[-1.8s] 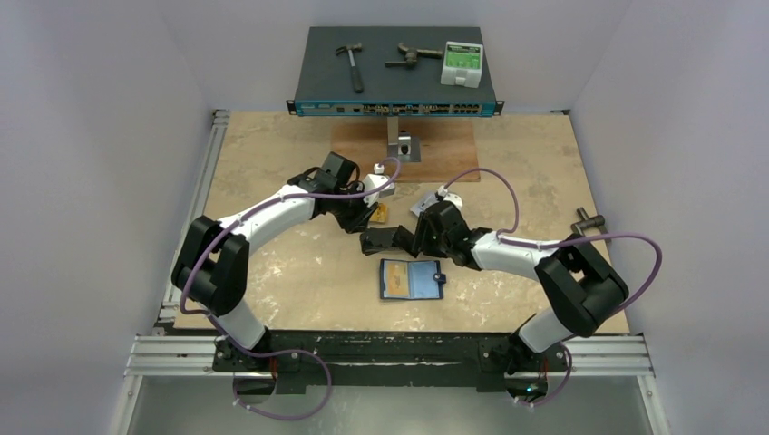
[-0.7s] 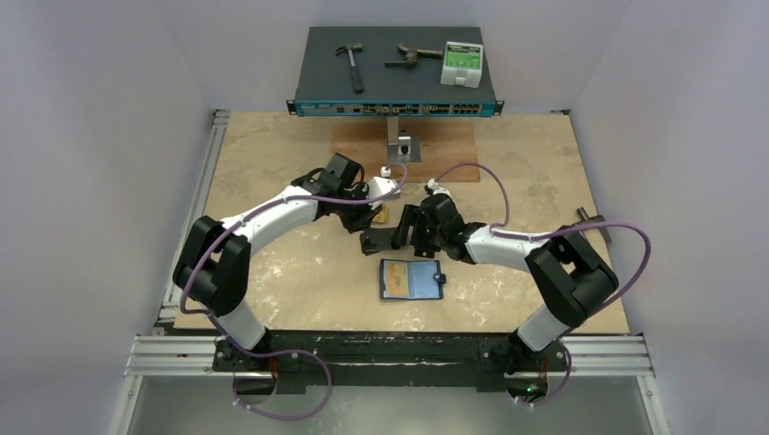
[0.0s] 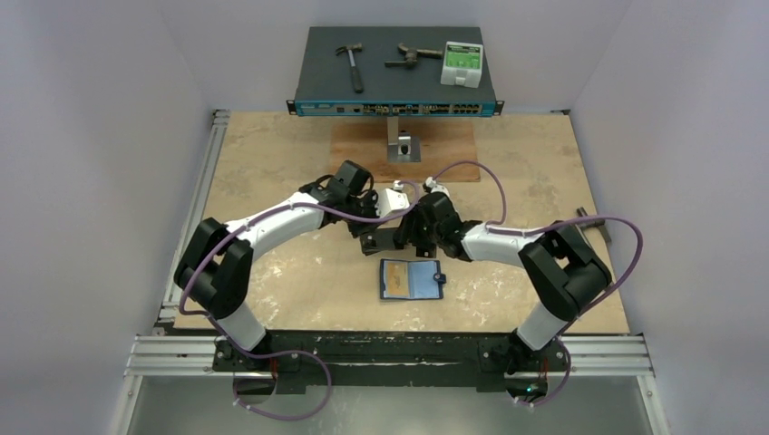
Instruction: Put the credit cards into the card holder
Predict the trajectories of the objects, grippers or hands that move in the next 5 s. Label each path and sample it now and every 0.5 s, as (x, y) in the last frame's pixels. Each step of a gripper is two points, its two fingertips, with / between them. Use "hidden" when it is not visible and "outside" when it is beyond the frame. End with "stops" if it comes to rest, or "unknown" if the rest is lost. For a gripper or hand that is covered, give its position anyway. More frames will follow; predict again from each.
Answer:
black credit card: (384, 239) (387, 239) (387, 240) (388, 240) (388, 241) (389, 241) (389, 241) (391, 238) (392, 236) (371, 247) (351, 257)
robot's left gripper: (374, 227)/(375, 231) (374, 226)/(375, 230) (373, 227)/(373, 230) (370, 227)/(370, 230) (374, 227)/(374, 230) (374, 228)/(375, 230) (374, 228)/(374, 229) (373, 228)/(373, 229) (351, 207)/(353, 214) (344, 224)/(343, 244) (343, 233)/(340, 252)
robot's right gripper: (396, 235)/(412, 238) (404, 240)/(417, 243) (401, 240)/(408, 243) (404, 237)/(405, 238) (406, 243)/(408, 244) (402, 247)/(412, 253) (397, 250)/(402, 255) (398, 248)/(399, 249) (402, 239)/(403, 240) (379, 237)/(381, 236) (366, 258)/(367, 256)

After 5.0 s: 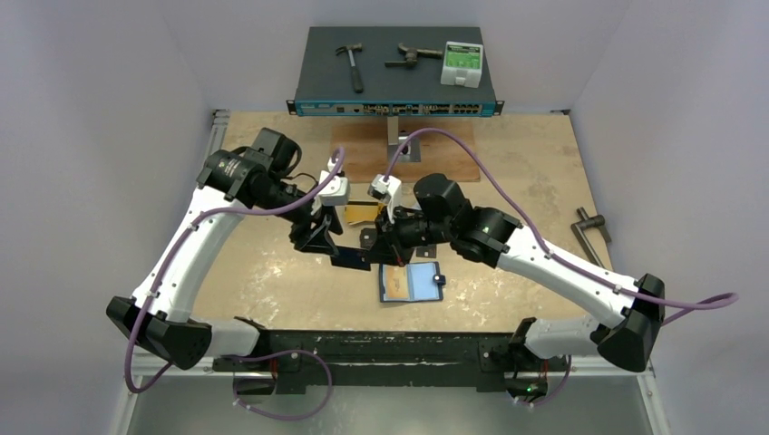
black credit card: (351, 257) (351, 251) (352, 240) (361, 204) (364, 187) (361, 183) (376, 178) (410, 222) hidden hidden hidden
robot's left gripper: (343, 233)/(340, 252) (345, 245)/(344, 249) (349, 243)/(349, 244) (359, 202)/(359, 203) (357, 189)/(357, 190) (357, 187)/(357, 187) (356, 197)/(356, 200) (363, 230)/(364, 238) (381, 257)/(383, 261) (375, 274)/(382, 276) (379, 282)/(390, 283)
robot's right gripper: (366, 258)/(367, 256) (365, 250)/(366, 248) (363, 240)/(371, 225) (384, 222)/(397, 198) (370, 207)/(376, 189) (358, 185)/(360, 180) (369, 182)/(369, 180) (409, 220)/(411, 220) (430, 267)/(432, 267) (441, 272)/(443, 272) (439, 273)/(442, 273)

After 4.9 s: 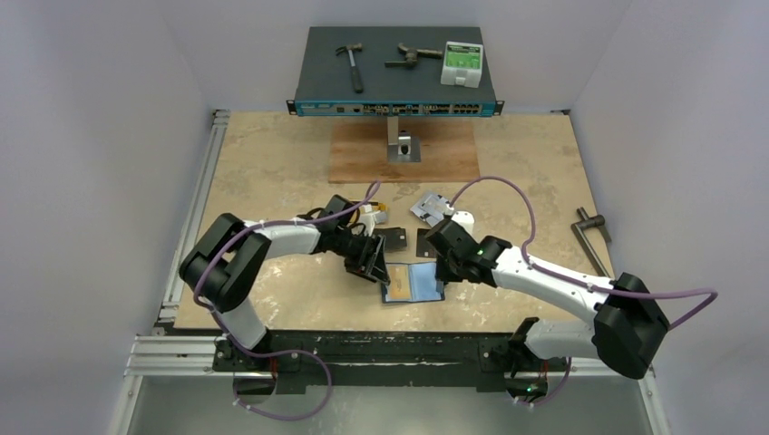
robot's right gripper: (440, 272)/(442, 272) (435, 278)/(437, 278) (440, 275)/(442, 276) (438, 271)/(440, 271) (436, 274)/(439, 274) (434, 274)/(436, 274) (435, 275)/(437, 276) (437, 277)/(439, 278) (438, 275)/(439, 275) (432, 270)/(433, 271) (424, 272)/(426, 272)

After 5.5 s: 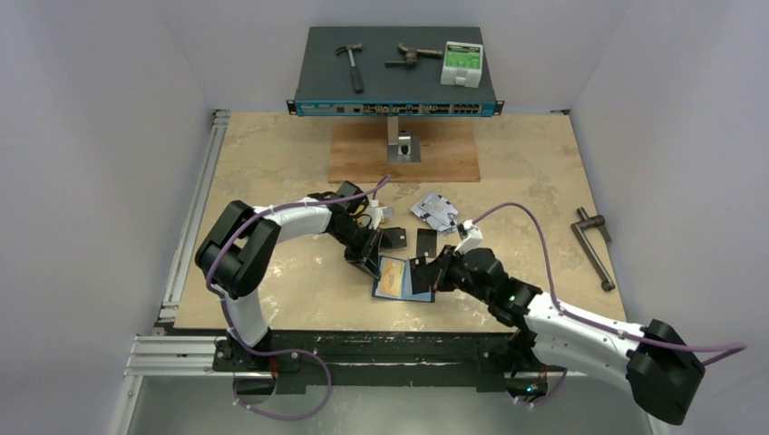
black credit card: (421, 275) (410, 278) (402, 280) (410, 282) (416, 284) (414, 285) (414, 288) (415, 291) (417, 283) (419, 278) (413, 274)
robot's left gripper: (379, 277)/(380, 277) (376, 268)/(382, 268) (380, 272)/(383, 272) (379, 275)/(379, 275) (375, 273)/(393, 270) (379, 285)/(397, 282) (382, 282)/(390, 283) stops
robot's right gripper: (417, 271)/(418, 271) (400, 275)/(402, 275) (398, 276)/(399, 276) (409, 273)/(410, 273) (411, 280)/(413, 280) (412, 281)/(413, 281) (415, 284)/(417, 284) (411, 286)/(413, 286) (411, 284)/(412, 285) (425, 266)/(426, 266) (414, 271)/(416, 271)

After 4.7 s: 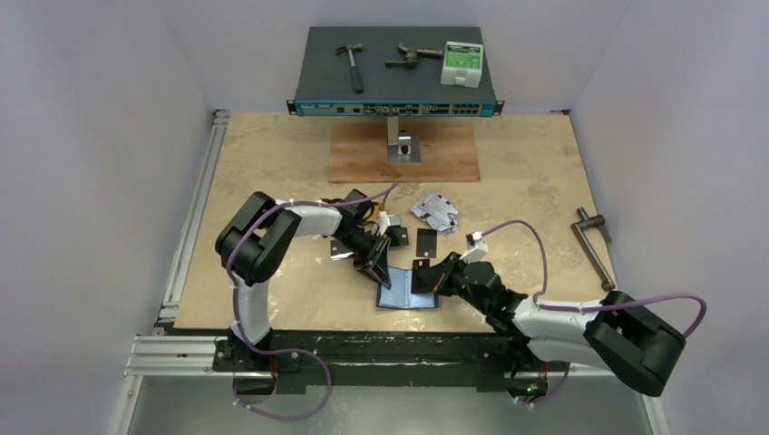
robot's left gripper: (388, 286)/(390, 285) (378, 281)/(397, 283) (364, 262)/(378, 281) (332, 160)/(353, 201) (341, 250)/(331, 289) (380, 265)/(362, 293) (395, 268)/(372, 292) (393, 274)/(367, 297) (403, 269)/(380, 295) (406, 271)/(385, 299) (392, 273)/(368, 300)

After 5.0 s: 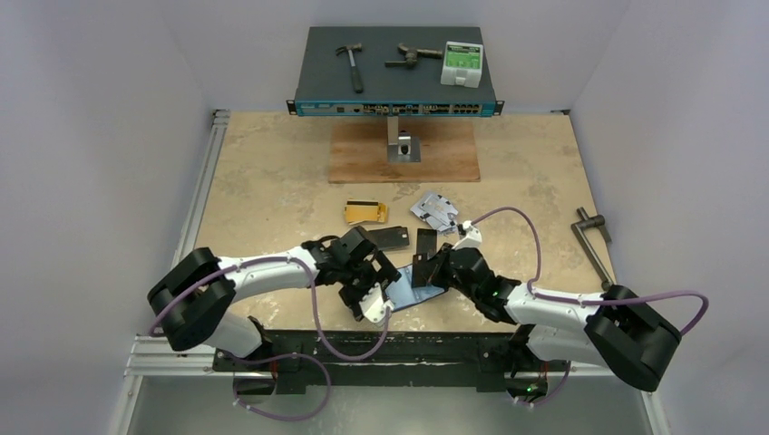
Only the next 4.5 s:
black credit card: (421, 270) (420, 272) (421, 273) (422, 277) (423, 284) stops
robot's left gripper: (393, 272)/(369, 299) (400, 267)/(378, 295) (403, 268)/(382, 295) (407, 270)/(384, 297) (406, 269)/(384, 296) (405, 268)/(384, 296) (405, 269)/(384, 296) (405, 269)/(384, 296) (392, 256)/(372, 284) (391, 271)/(373, 290)
robot's right gripper: (419, 265)/(420, 266) (418, 268)/(419, 268) (418, 268)/(420, 268) (418, 272)/(420, 272) (418, 281)/(422, 282) (416, 281)/(427, 283) (416, 281)/(429, 282) (421, 286)/(425, 287) stops

